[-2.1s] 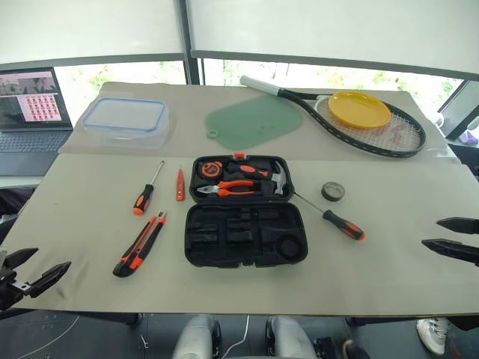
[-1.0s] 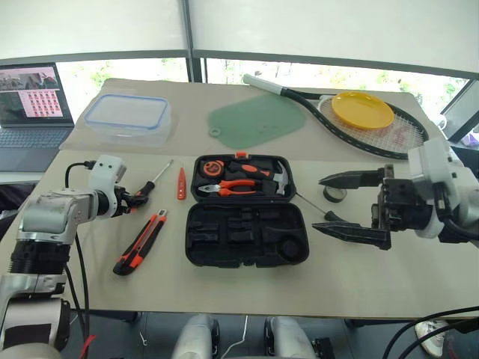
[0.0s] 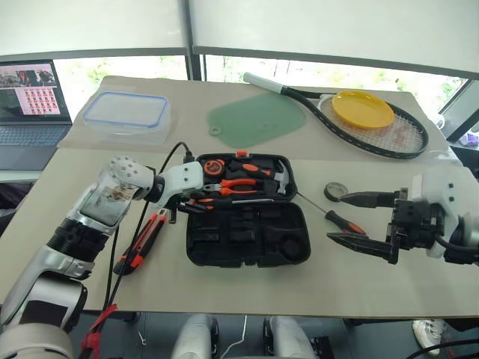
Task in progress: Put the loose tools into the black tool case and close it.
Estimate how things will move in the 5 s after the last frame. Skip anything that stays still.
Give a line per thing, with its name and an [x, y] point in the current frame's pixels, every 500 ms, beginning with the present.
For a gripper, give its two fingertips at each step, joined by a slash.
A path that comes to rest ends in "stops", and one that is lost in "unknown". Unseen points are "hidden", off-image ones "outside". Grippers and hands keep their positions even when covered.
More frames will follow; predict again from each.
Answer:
black and orange screwdriver: [221, 203] [231, 212] stops
black and orange screwdriver: [335, 219] [335, 219] [335, 219] [335, 219] [335, 219] [339, 221] [347, 224] [355, 228] [345, 225] [275, 205] [266, 211]
left gripper: [210, 202]/[210, 209] [215, 212]/[212, 219] [225, 209]/[222, 212] [231, 204]/[228, 209] [234, 199]/[232, 205] [218, 168]/[219, 190] [217, 172]/[218, 200] [215, 176]/[217, 210] [201, 180]/[204, 217] [182, 184]/[183, 222] [183, 187]/[186, 224]
right gripper: [338, 198]/[326, 235] [342, 196]/[327, 231] [340, 195]/[325, 231] [346, 198]/[329, 231] [354, 201]/[335, 231] [392, 217]/[369, 238] [385, 226]/[368, 241] [379, 236]/[368, 245] [364, 231]/[357, 240] [296, 203]/[296, 216] [284, 205]/[284, 218]

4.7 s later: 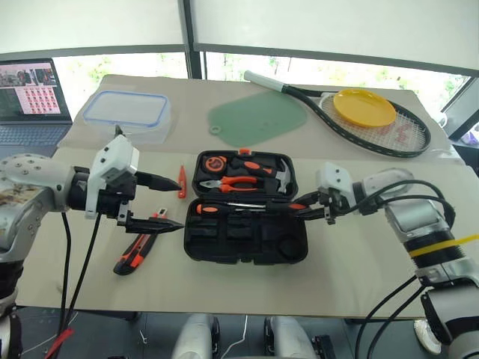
black and orange screwdriver: [275, 207] [260, 213] [257, 217] stops
left gripper: [183, 188]/[185, 226] [183, 185]/[186, 222] [184, 182]/[189, 219] [185, 182]/[189, 219] [185, 182]/[189, 218] [185, 179]/[189, 215] [107, 218]/[129, 241] [103, 205]/[131, 215] [152, 177]/[169, 186] [178, 172]/[186, 179] [175, 173]/[181, 179]
right gripper: [291, 203]/[291, 215] [278, 206]/[279, 219] [275, 210]/[275, 223] [264, 211]/[265, 219] [255, 212]/[256, 215] [254, 213]/[255, 217] [276, 197]/[277, 228] [289, 190]/[287, 228] [295, 191]/[286, 229] [297, 192]/[284, 230] [300, 194]/[287, 231]

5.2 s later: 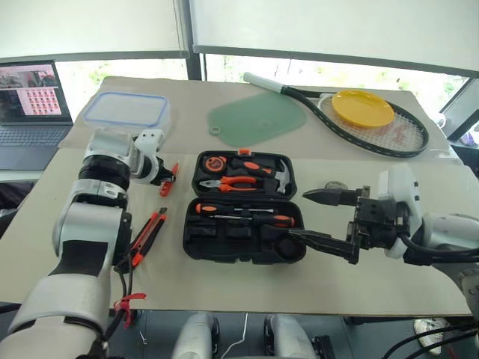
orange voltage tester: [170, 179] [180, 179] [217, 222] stops
left gripper: [171, 174]/[175, 179] [178, 174]/[180, 183] [215, 217]/[213, 226] [219, 218]/[217, 227] [212, 213]/[211, 231] [225, 210]/[223, 217] [229, 218]/[228, 222] [190, 222]/[195, 229] [91, 230]/[115, 246] [135, 228]/[157, 248] [148, 227]/[160, 239]
right gripper: [302, 195]/[288, 231] [305, 203]/[292, 239] [309, 211]/[295, 247] [310, 211]/[295, 245] [312, 210]/[297, 243] [314, 208]/[299, 241] [314, 207]/[299, 240] [307, 203]/[295, 236] [293, 197]/[287, 230] [290, 204]/[287, 242] [290, 209]/[285, 248]

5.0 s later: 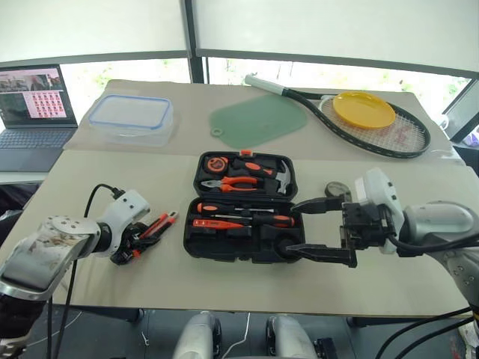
orange and black utility knife: [144, 239] [182, 194] [229, 238] [234, 239] [233, 241] [232, 243] stops
roll of black tape: [335, 191] [335, 191] [335, 191] [335, 191] [335, 191] [335, 191] [335, 191] [335, 191] [335, 191] [334, 192] [326, 195]
left gripper: [148, 227]/[160, 239] [189, 183]/[192, 200] [235, 228]/[231, 246] [239, 227]/[237, 245] [236, 228]/[235, 246] [233, 229]/[233, 246] [235, 237]/[234, 246] [235, 230]/[234, 238] [225, 187]/[228, 213] [228, 185]/[232, 223] [227, 186]/[231, 225]
right gripper: [290, 209]/[285, 248] [299, 212]/[292, 250] [303, 219]/[293, 257] [308, 218]/[295, 254] [308, 220]/[295, 256] [308, 222]/[296, 258] [308, 222]/[296, 259] [321, 214]/[307, 246] [359, 184]/[337, 202] [334, 186]/[319, 201] [321, 193]/[315, 198]

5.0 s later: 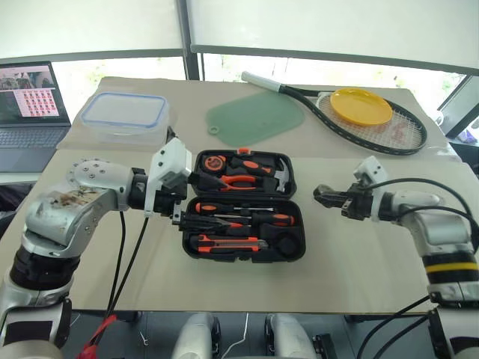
black and orange screwdriver: [231, 209] [231, 209] [231, 209] [231, 209] [233, 214] [228, 232] [227, 235] [227, 235] [227, 234] [238, 224] [246, 215]
black and orange screwdriver: [254, 220] [254, 220] [254, 220] [255, 220] [262, 224] [257, 244] [256, 247] [256, 247] [257, 246] [268, 235] [276, 223]
orange voltage tester: [221, 223] [221, 223] [221, 223] [221, 223] [223, 231] [214, 248] [213, 253] [213, 253] [213, 252] [228, 242] [238, 230]
orange and black utility knife: [230, 244] [230, 244] [230, 244] [230, 244] [234, 252] [224, 269] [222, 277] [222, 277] [223, 276] [239, 264] [250, 250]
roll of black tape: [326, 195] [289, 241] [290, 245] [290, 245] [296, 250] [294, 274] [288, 282] [288, 282] [289, 281] [302, 264] [312, 248]
black tool case: [245, 210] [245, 210] [245, 210] [246, 210] [249, 214] [244, 234] [242, 238] [242, 238] [243, 237] [255, 218] [266, 201]
left gripper: [227, 186]/[231, 225] [225, 198]/[224, 238] [218, 198]/[218, 235] [175, 205]/[175, 208] [190, 224]/[190, 229] [178, 254]/[178, 259] [180, 247]/[180, 252] [189, 221]/[189, 226] [198, 196]/[198, 201] [205, 189]/[205, 193] [210, 180]/[211, 184]
right gripper: [320, 193]/[314, 197] [285, 242]/[280, 254] [287, 239]/[289, 271] [319, 214]/[318, 217] [308, 223]/[308, 228] [312, 255]/[312, 258] [309, 246]/[309, 250] [300, 226]/[300, 230] [292, 207]/[292, 211] [302, 192]/[302, 196] [315, 182]/[314, 186]

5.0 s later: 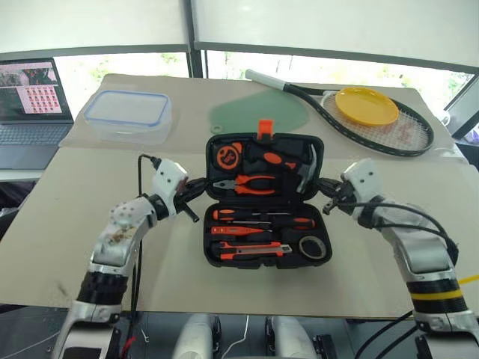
black tool case: [266, 200] [266, 212] [264, 226] [262, 235] [265, 229] [265, 229] [264, 228] [259, 224] [260, 224] [259, 223] [254, 221]
left gripper: [210, 179]/[211, 183] [204, 187]/[207, 191] [185, 183]/[190, 189] [198, 190]/[198, 193] [213, 223]/[212, 227] [244, 219]/[243, 224] [253, 215]/[251, 219] [255, 211]/[253, 215] [258, 210]/[257, 214] [256, 210]/[255, 213] [252, 207]/[251, 211]
right gripper: [314, 181]/[314, 185] [323, 196]/[320, 200] [314, 249]/[312, 257] [304, 274]/[304, 277] [311, 228]/[311, 231] [309, 252]/[309, 255] [293, 255]/[293, 258] [292, 245]/[292, 248] [293, 242]/[293, 245] [297, 254]/[297, 258] [287, 243]/[287, 247]

